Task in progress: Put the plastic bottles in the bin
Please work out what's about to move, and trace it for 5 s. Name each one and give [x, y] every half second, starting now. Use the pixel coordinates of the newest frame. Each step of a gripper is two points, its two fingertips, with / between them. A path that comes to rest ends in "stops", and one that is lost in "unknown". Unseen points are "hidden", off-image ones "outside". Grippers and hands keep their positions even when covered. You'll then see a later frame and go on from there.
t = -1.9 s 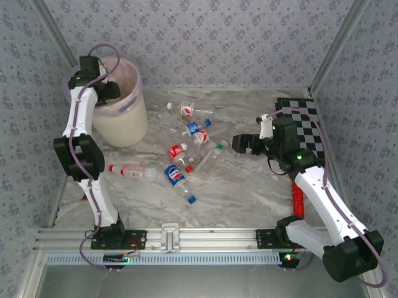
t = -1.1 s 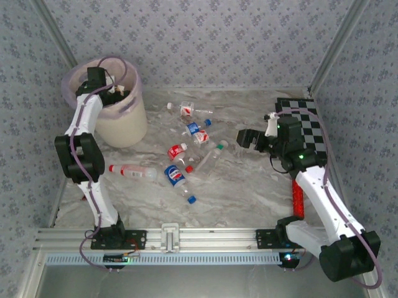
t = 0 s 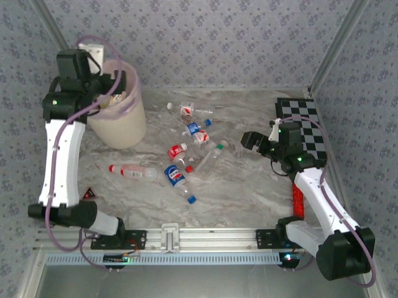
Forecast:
cream bin with purple liner: [108, 104] [108, 104] [108, 104] [108, 104] [108, 104] [108, 104] [108, 104] [108, 104] [108, 104] [111, 103] [119, 100]
clear bottle with green cap: [210, 160] [210, 160] [210, 160] [211, 160] [175, 130] [140, 101] [117, 86] [115, 90] [113, 94] [117, 96] [128, 94]
robot's left gripper: [89, 73]/[119, 75] [181, 116]/[203, 126] [203, 155]/[222, 163] [208, 158]/[219, 162] [205, 147]/[215, 153] [148, 88]/[159, 90] [98, 65]/[110, 65] [99, 84]/[109, 83] [110, 101]/[119, 100] [119, 100]/[127, 100] [132, 95]/[139, 96]
robot's right gripper: [244, 138]/[261, 145] [259, 143]/[275, 154] [259, 149]/[273, 163] [255, 150]/[269, 164] [255, 148]/[269, 162] [255, 147]/[269, 161] [255, 148]/[270, 161] [255, 152]/[270, 164] stops

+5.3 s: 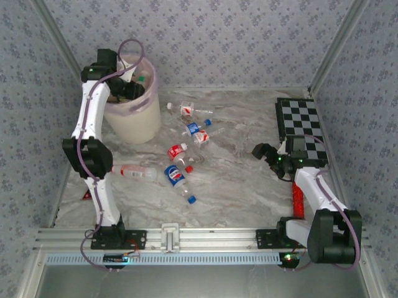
pink-label bottle with red cap: [134, 171] [134, 171] [134, 171] [134, 171] [134, 171] [134, 170] [126, 159] [106, 131] [85, 104] [114, 81] [119, 85]
robot's left gripper: [133, 95]/[142, 96] [122, 86]/[144, 89] [93, 109]/[119, 104] [114, 172]/[127, 156] [133, 180]/[141, 163] [134, 175]/[139, 163] [133, 177]/[138, 165] [122, 169]/[127, 161] [83, 123]/[93, 117] [109, 84]/[119, 84] [112, 84]/[121, 86]

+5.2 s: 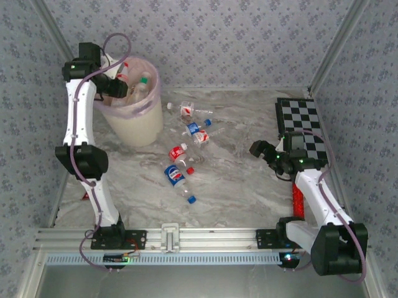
pink-label bottle with red cap: [121, 86] [119, 95] [123, 94] hidden hidden [123, 94] stops
Pepsi bottle with blue cap: [178, 181] [178, 181] [178, 181] [178, 181] [178, 181] [178, 181] [178, 181] [174, 176] [152, 132] [123, 79] [112, 70]
robot's left gripper: [114, 90]/[124, 93] [110, 86]/[128, 89] [127, 89]/[138, 90] [121, 84]/[140, 86] [129, 102]/[154, 106] [160, 174]/[177, 167] [168, 180]/[179, 171] [163, 178]/[171, 171] [150, 128]/[154, 126] [119, 68]/[124, 66] [102, 65]/[107, 64]
robot's right gripper: [253, 149]/[268, 162] [252, 150]/[268, 163] [252, 150]/[268, 162] [248, 148]/[265, 159] [239, 147]/[255, 157] [238, 142]/[254, 152] [239, 145]/[256, 155] [239, 145]/[255, 156] [236, 147]/[252, 157] [239, 144]/[256, 155] [246, 147]/[263, 158]

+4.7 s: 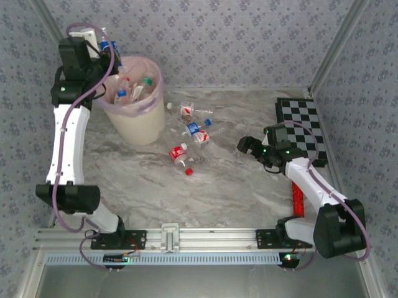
Pepsi bottle with blue cap: [112, 61] [111, 76] [125, 89] [125, 89] hidden [125, 89] stops
Coca-Cola bottle with red cap: [180, 158] [180, 158] [180, 158] [180, 158] [180, 158] [180, 158] [180, 158] [180, 158] [181, 158] [185, 139] [159, 109]
robot's left gripper: [107, 56]/[113, 55] [108, 73]/[113, 72] [120, 93]/[125, 93] [116, 92]/[135, 93] [116, 74]/[139, 78] [155, 108]/[178, 117] [165, 145]/[186, 139] [163, 155]/[181, 147] [170, 154]/[180, 149] [182, 137]/[193, 138] [144, 83]/[155, 84]

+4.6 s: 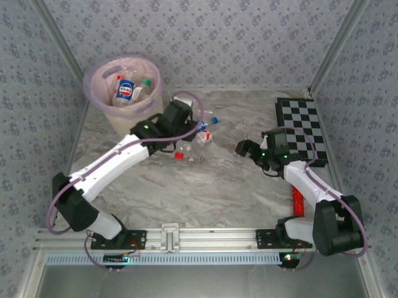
cream bin with purple liner: [127, 102] [127, 102] [128, 102] [128, 102] [128, 102] [128, 102] [128, 106] [136, 104] [144, 105] stops
clear bottle with green cap: [141, 94] [141, 94] [141, 94] hidden hidden [143, 95] [144, 99] [153, 98] [161, 98] stops
pink-label bottle with red cap: [118, 94] hidden hidden hidden hidden hidden hidden hidden hidden [134, 97] [132, 97]
Pepsi bottle with blue cap: [125, 89] [125, 89] [125, 89] [123, 90] [122, 91] [122, 91] [122, 96] [131, 94] [138, 93] stops
Coca-Cola bottle with red cap: [186, 134] [153, 103] [127, 79] [131, 84] [136, 89] [136, 89] [134, 95] [144, 93] [151, 94] stops
robot's left gripper: [181, 124]/[192, 126] [135, 76]/[145, 76] [122, 72]/[131, 72] [132, 85]/[139, 85] [127, 83]/[146, 85] [131, 73]/[143, 72] [135, 81]/[138, 81] [144, 82]/[147, 81] [152, 81]/[161, 81] [112, 82]/[132, 78] [106, 104]/[114, 99]
robot's right gripper: [238, 149]/[254, 159] [239, 147]/[255, 157] [241, 147]/[258, 156] [242, 148]/[258, 158] [242, 148]/[258, 158] [241, 150]/[258, 160] [241, 152]/[257, 162] [239, 153]/[256, 163] [239, 144]/[255, 154] [239, 143]/[255, 153] [236, 141]/[252, 151]

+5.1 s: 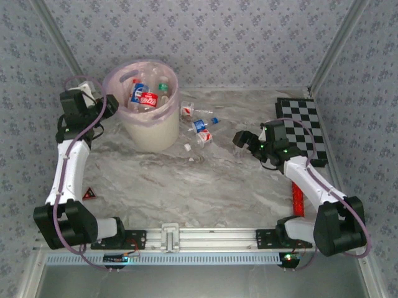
Pepsi bottle with blue cap: [138, 92] [135, 92] [133, 92] [133, 92] [133, 92] [133, 92] [133, 92] [133, 92] [134, 92] [135, 92] [129, 96]
white-capped bottle with red and white label: [206, 137] [206, 137] [207, 137] [217, 138] [231, 140] [229, 142] [228, 140] [198, 99] [167, 94] [136, 88] [136, 91]
robot's left gripper: [106, 105]/[114, 100] [104, 113]/[117, 105] [96, 114]/[116, 108] [150, 123]/[166, 123] [197, 131]/[212, 133] [219, 139]/[230, 141] [222, 138]/[228, 139] [193, 99]/[199, 99] [120, 60]/[129, 59] [120, 85]/[128, 85] [126, 89]/[133, 90]
robot's right gripper: [235, 139]/[251, 150] [218, 129]/[232, 140] [213, 126]/[224, 137] [221, 130]/[229, 136] [235, 125]/[242, 127] [231, 128]/[236, 129] [231, 127]/[237, 127] [242, 128]/[256, 130] [243, 137]/[259, 139] stops

